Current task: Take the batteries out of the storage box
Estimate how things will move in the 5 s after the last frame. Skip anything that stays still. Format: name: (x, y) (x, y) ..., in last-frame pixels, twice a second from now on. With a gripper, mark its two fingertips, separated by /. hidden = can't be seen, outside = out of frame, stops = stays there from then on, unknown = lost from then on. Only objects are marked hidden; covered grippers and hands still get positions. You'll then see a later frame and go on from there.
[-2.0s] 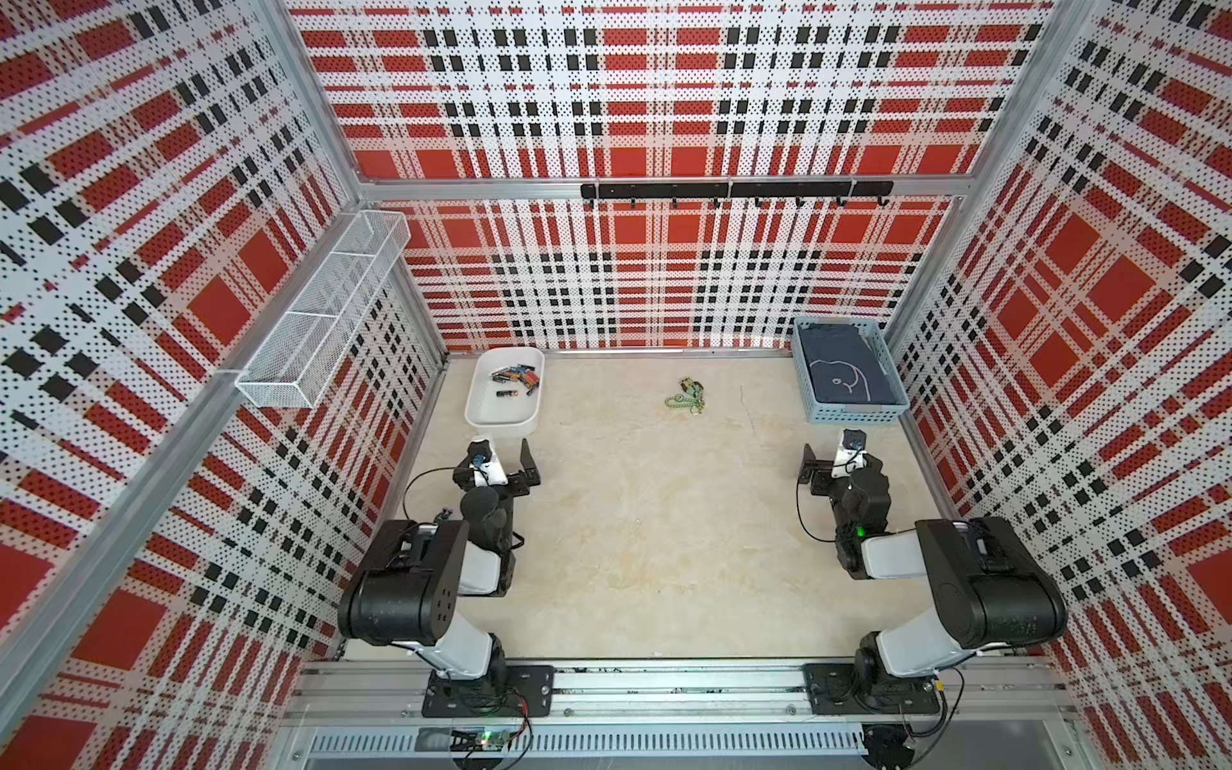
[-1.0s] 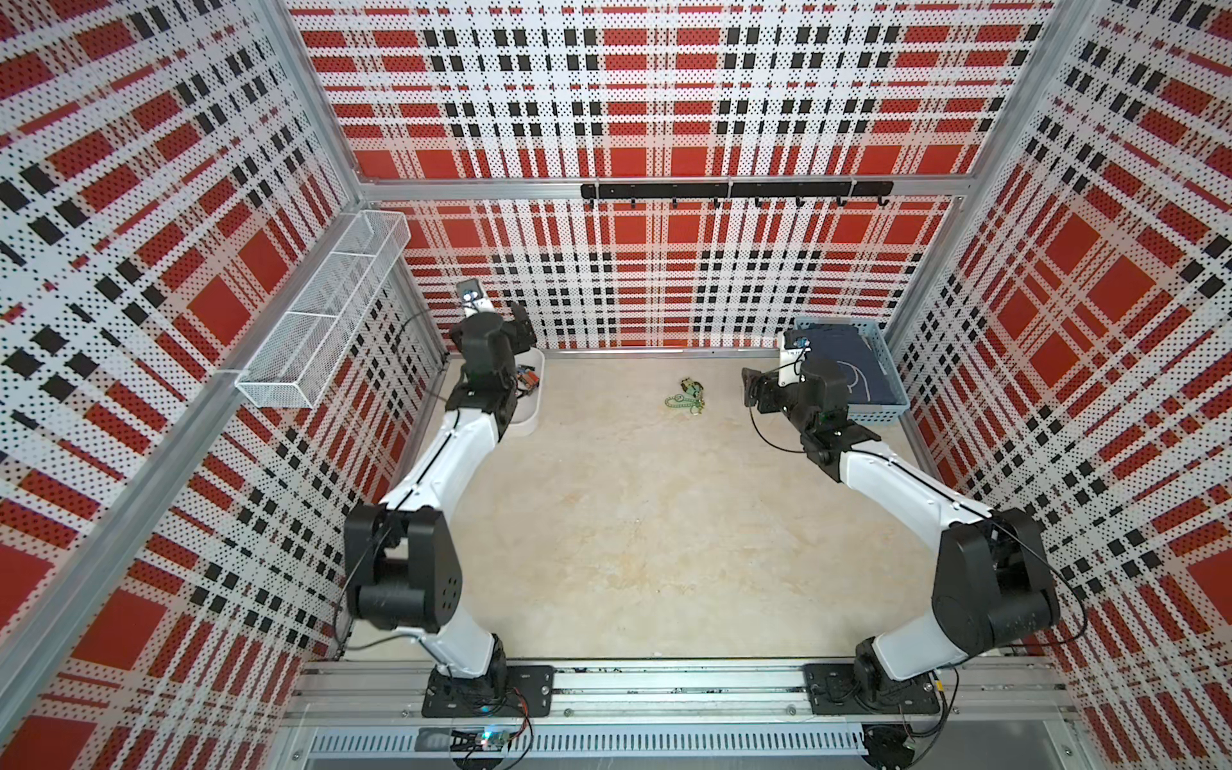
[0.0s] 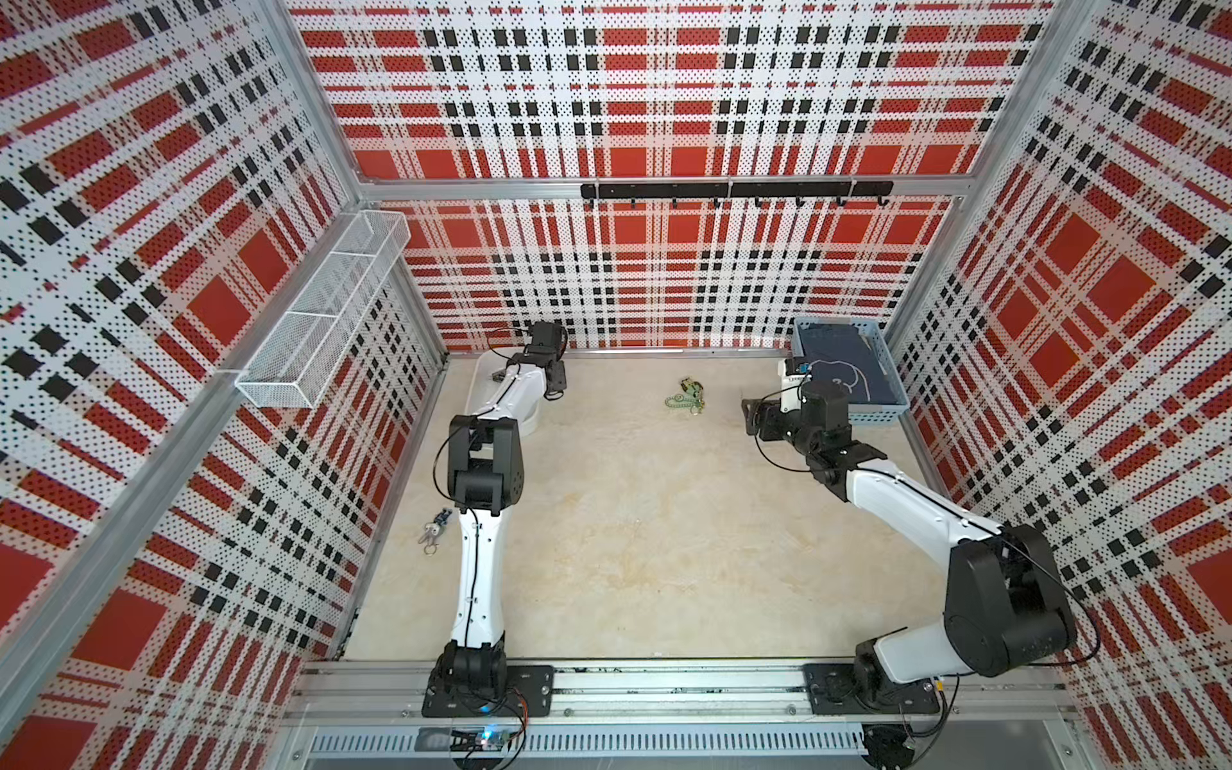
white storage box: (506, 389) (508, 396) (527, 422) (595, 442) (662, 462) (698, 469) stops
small dark battery: hidden (495, 383) hidden hidden hidden hidden (681, 462) stops
small dark battery: hidden (495, 377) hidden hidden hidden hidden (680, 456) stops
robot's left gripper: (531, 381)/(550, 379) (538, 391)/(540, 391) (564, 419)/(566, 419) (670, 473)/(672, 473) (719, 478)/(732, 477) (737, 468)/(749, 467) (701, 423)/(714, 421) (620, 441)/(633, 439) (634, 444)/(647, 442) stops
robot's right gripper: (743, 403)/(779, 402) (747, 397)/(784, 396) (754, 396)/(793, 395) (767, 399)/(808, 399) (776, 403)/(823, 403) (776, 403)/(823, 403) (762, 418)/(798, 422) (726, 453)/(755, 455) (729, 452)/(744, 454) (729, 453)/(738, 454) (728, 453)/(733, 453)

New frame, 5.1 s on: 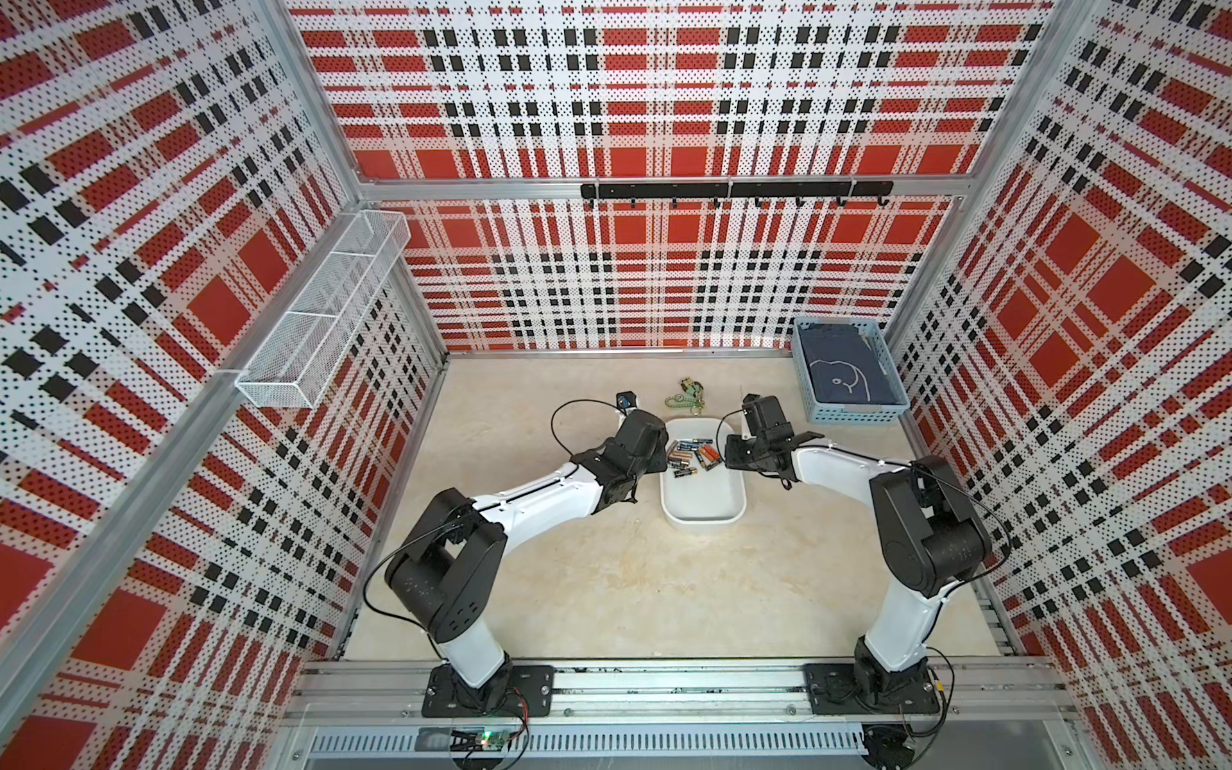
robot's left gripper: (642, 445)/(655, 444) (648, 439)/(662, 437) (662, 430)/(677, 431) (690, 424)/(708, 439) (683, 458)/(691, 467) (678, 478)/(686, 488) (685, 464)/(694, 475) (672, 462)/(680, 472) (677, 473)/(680, 477) (681, 450)/(686, 453) (599, 440)/(604, 440)
robot's right gripper: (728, 453)/(733, 454) (727, 454)/(732, 454) (719, 445)/(741, 449) (759, 446)/(785, 447) (776, 489)/(802, 488) (779, 497)/(806, 495) (779, 498)/(806, 495) (779, 497)/(806, 495) (779, 498)/(807, 495) (776, 498)/(804, 496) (701, 427)/(726, 424)

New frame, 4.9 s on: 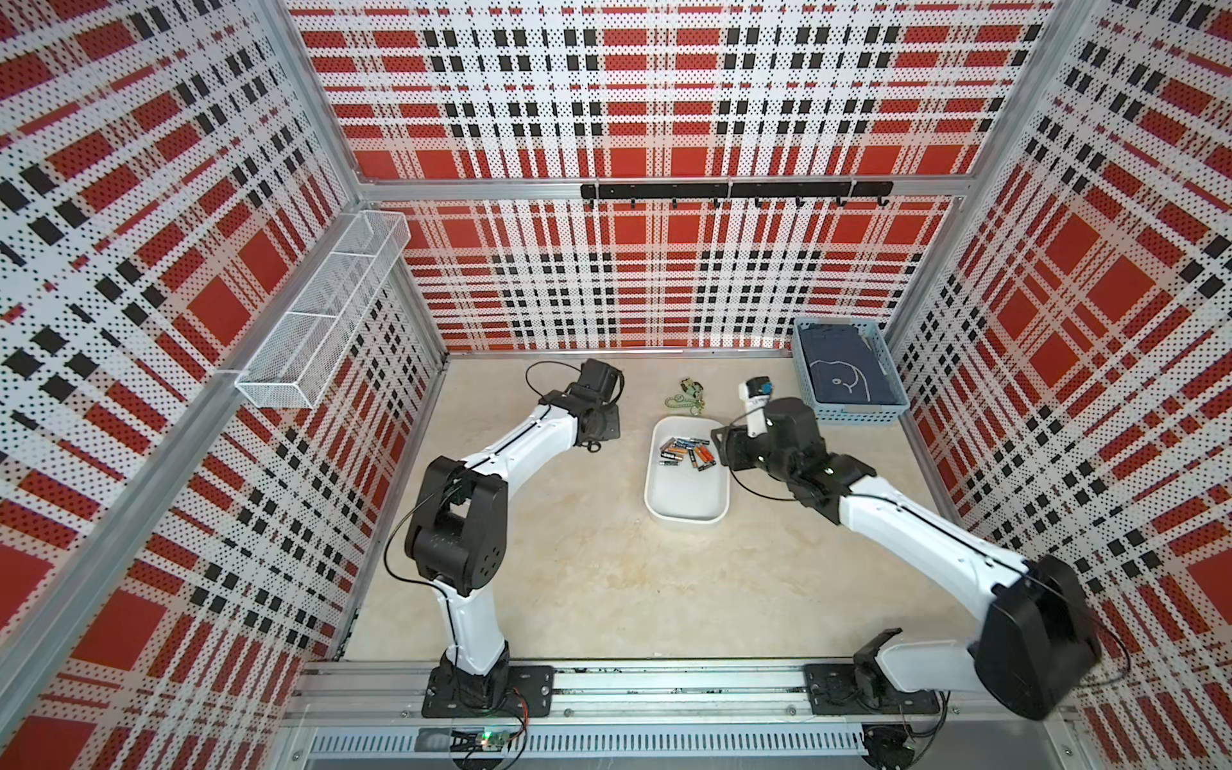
robot's left gripper: (599, 427)/(604, 427) (606, 455)/(611, 455) (609, 457)/(615, 457) (607, 459)/(619, 459) (606, 458)/(617, 458) (610, 439)/(621, 438) (646, 431)/(659, 431) (653, 446)/(668, 447) (640, 434)/(656, 434) (634, 454)/(649, 454) (642, 464)/(644, 464)
robot's right gripper: (714, 435)/(740, 432) (680, 440)/(703, 438) (682, 446)/(699, 443) (687, 453)/(702, 451) (686, 455)/(699, 453) (689, 454)/(694, 453) (708, 419)/(713, 419) (773, 459)/(779, 460) (756, 468)/(762, 468) (741, 465)/(746, 465) (741, 466)/(746, 466)

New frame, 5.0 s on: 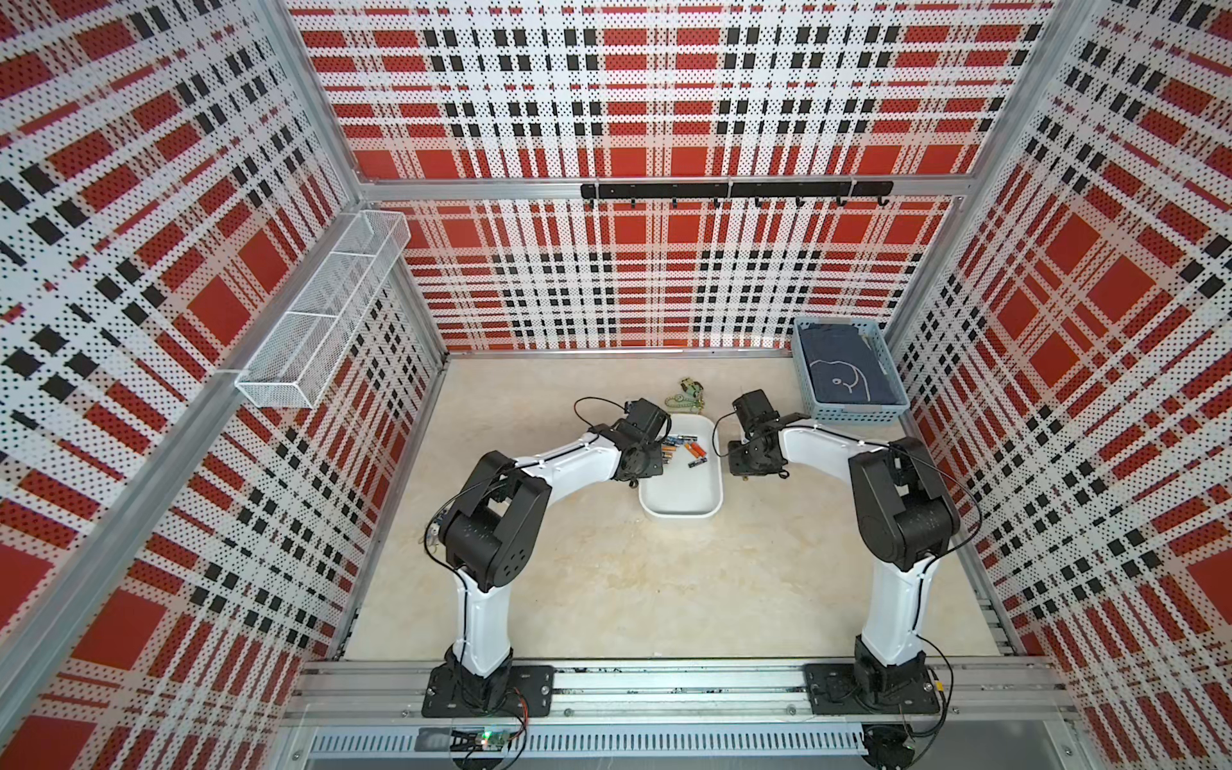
robot's left gripper: (642, 464)/(644, 464) (642, 465)/(647, 464) (650, 435)/(666, 436) (677, 429)/(691, 435) (688, 452)/(700, 461) (689, 451)/(701, 461) (693, 454)/(698, 458) (695, 456)/(698, 458) (692, 447)/(693, 447) (665, 439)/(671, 443) (658, 444)/(669, 451)
robot's right gripper: (741, 466)/(746, 466) (738, 465)/(749, 465) (747, 442)/(768, 442) (768, 480)/(788, 479) (775, 489)/(795, 488) (775, 486)/(795, 485) stops

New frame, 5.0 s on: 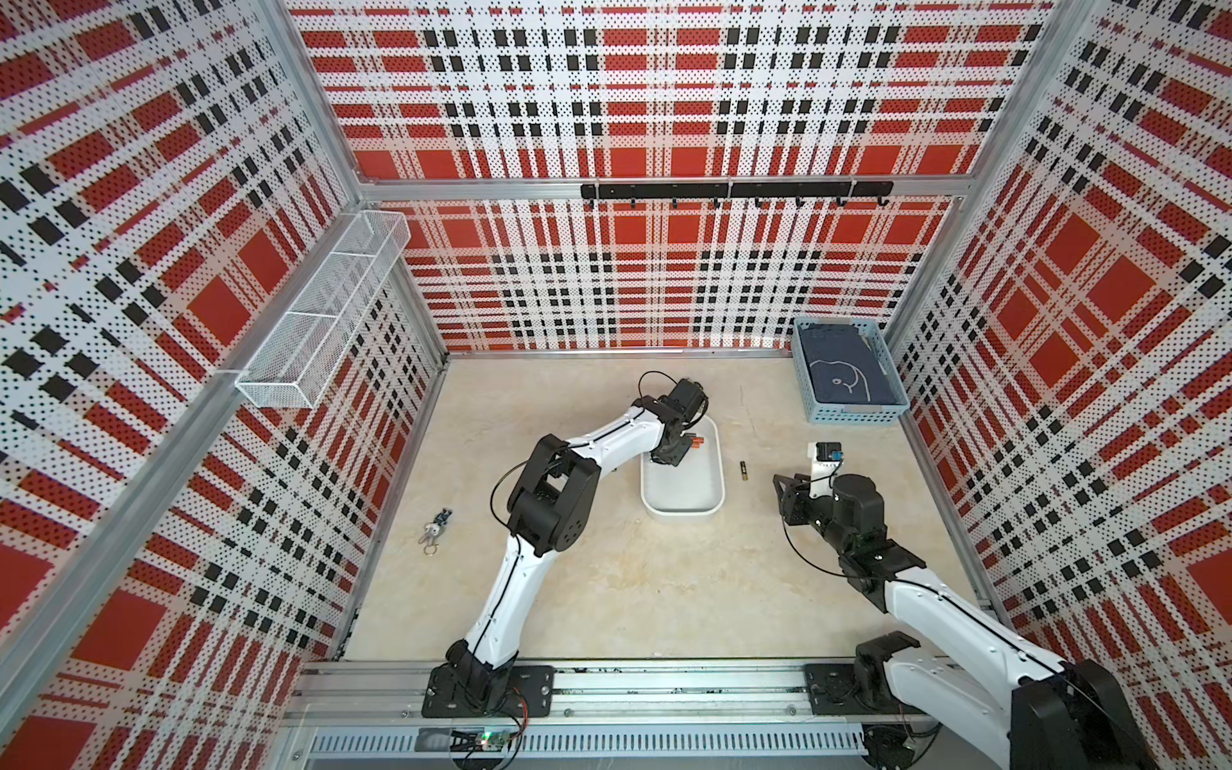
robot's left gripper: (658, 444)/(669, 451) (664, 450)/(669, 453) (666, 444)/(670, 445) (599, 423)/(604, 423) (578, 456)/(582, 456) (581, 459)/(586, 459) (580, 460)/(592, 461) (577, 423)/(595, 423) (564, 452)/(582, 449) (577, 455)/(595, 452) (579, 456)/(597, 453)
robot's right gripper: (776, 478)/(796, 477) (778, 476)/(799, 476) (778, 463)/(799, 462) (710, 442)/(729, 437) (673, 462)/(692, 455) (678, 461)/(697, 454) (668, 456)/(687, 449) (654, 458)/(673, 449) (648, 467)/(665, 458) (654, 467)/(665, 461) (658, 463)/(662, 461)

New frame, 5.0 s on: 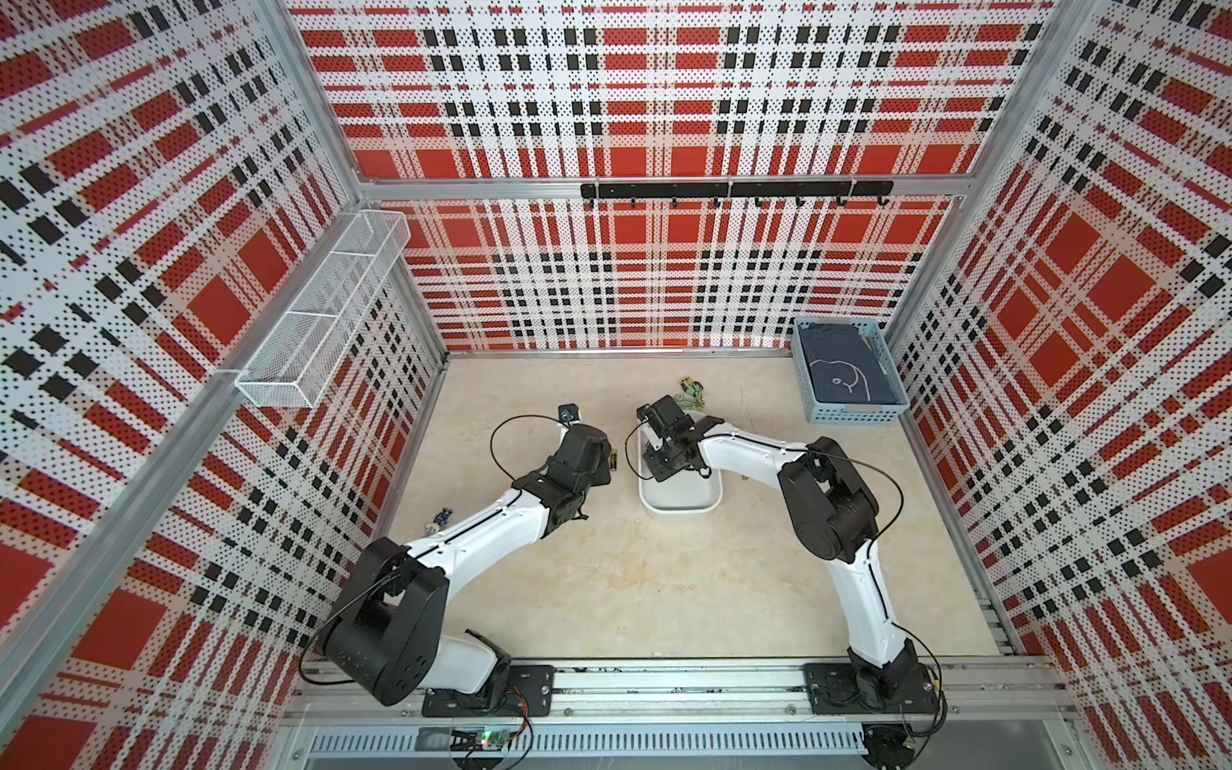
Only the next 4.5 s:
robot's left gripper: (579, 456)/(597, 453) (585, 446)/(603, 443) (624, 429)/(643, 429) (642, 439)/(671, 443) (635, 440)/(666, 444) (630, 440)/(661, 444) (651, 417)/(675, 419) (672, 430)/(688, 434) (654, 436)/(670, 440) (654, 442)/(667, 446)
robot's right gripper: (658, 463)/(662, 461) (656, 446)/(660, 444) (715, 433)/(719, 432) (762, 456)/(767, 456) (758, 464)/(762, 464) (752, 463)/(771, 462) (767, 433)/(798, 433) (784, 495)/(814, 496) stops

